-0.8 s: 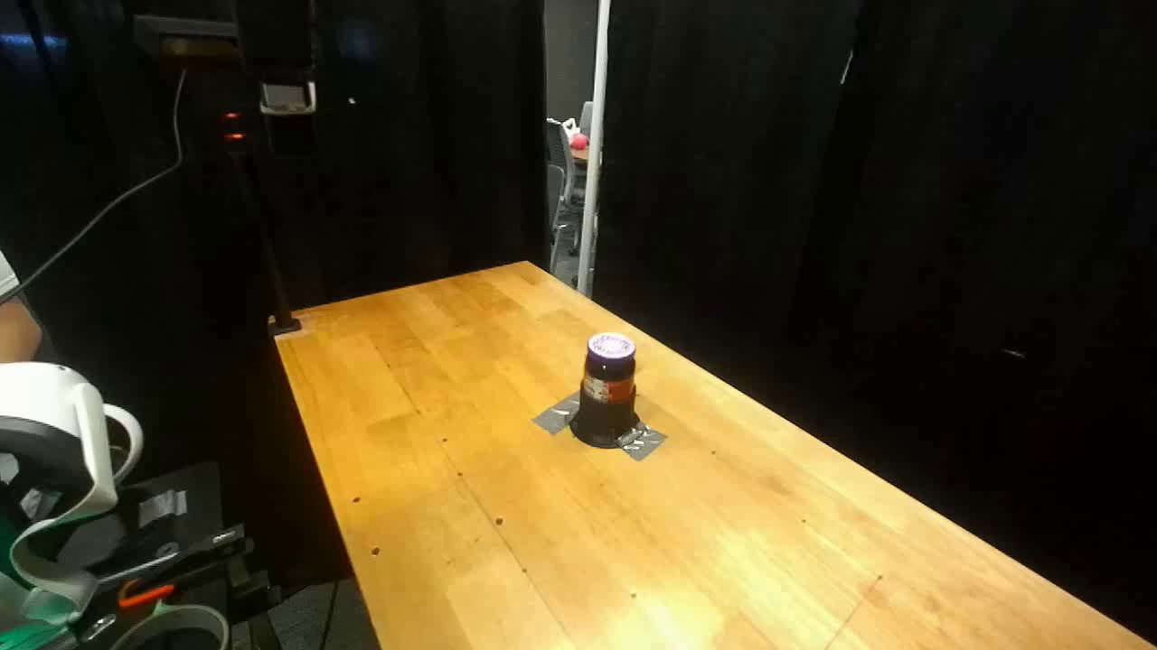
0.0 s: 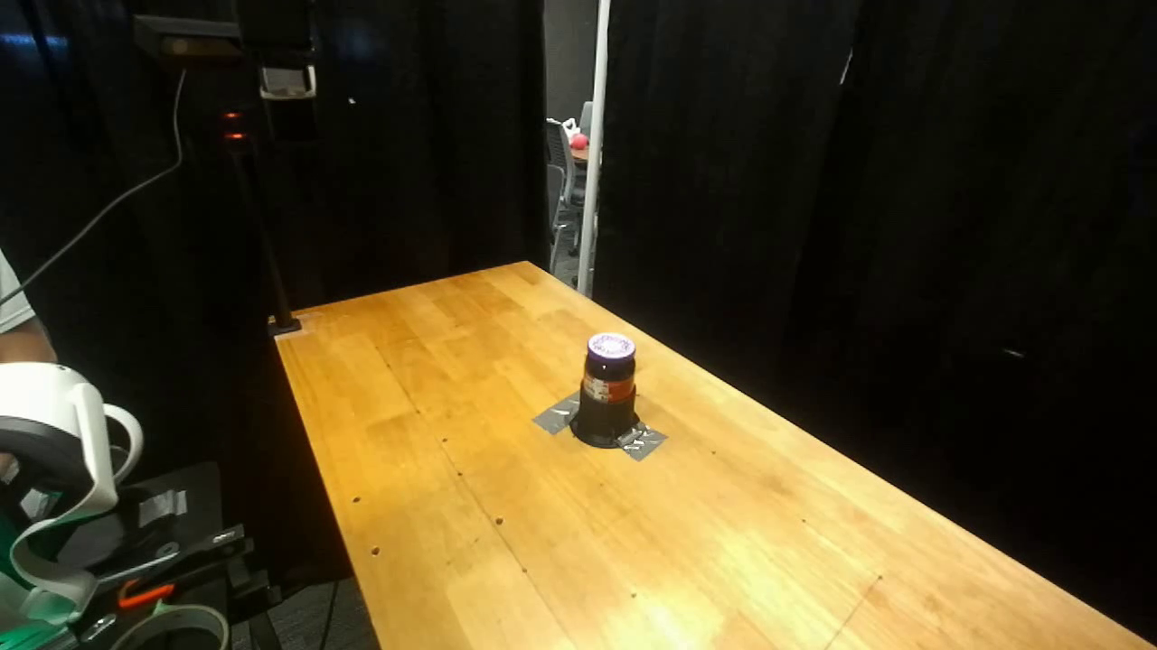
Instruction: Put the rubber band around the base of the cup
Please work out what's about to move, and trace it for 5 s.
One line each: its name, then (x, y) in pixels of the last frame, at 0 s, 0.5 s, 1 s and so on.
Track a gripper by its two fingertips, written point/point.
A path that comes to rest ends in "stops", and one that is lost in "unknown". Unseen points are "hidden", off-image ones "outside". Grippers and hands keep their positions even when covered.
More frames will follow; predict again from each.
thin rubber band: (287, 96) (368, 144) (449, 193) (517, 238) (562, 276) (606, 313) (629, 337) (637, 357) (633, 370) (614, 369) (600, 373)
gripper: (302, 142)/(303, 109) (328, 157)/(323, 129) (440, 220)/(423, 200) (545, 275)/(518, 250) (582, 315)/(552, 287) (625, 330)/(593, 303) (650, 352)/(618, 324) (655, 380)/(623, 350) (654, 391)/(623, 360) (624, 394)/(597, 361) (606, 397)/(582, 363)

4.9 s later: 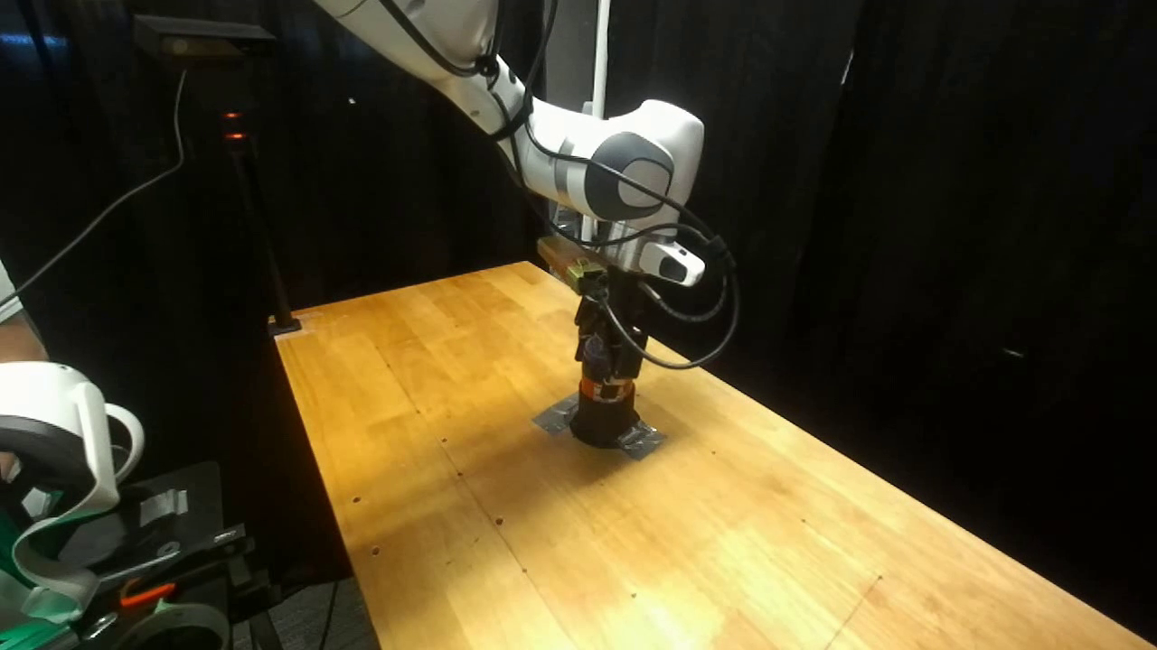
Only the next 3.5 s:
thin rubber band: (600, 374) (600, 367) (589, 372) (578, 378) (568, 379) hidden hidden hidden
gripper: (606, 397)/(582, 363) (610, 389)/(586, 356) (600, 387)/(577, 351) (581, 405)/(560, 368) (575, 399)/(553, 365) (567, 387)/(557, 370) (575, 373)/(574, 372) (594, 353)/(594, 353)

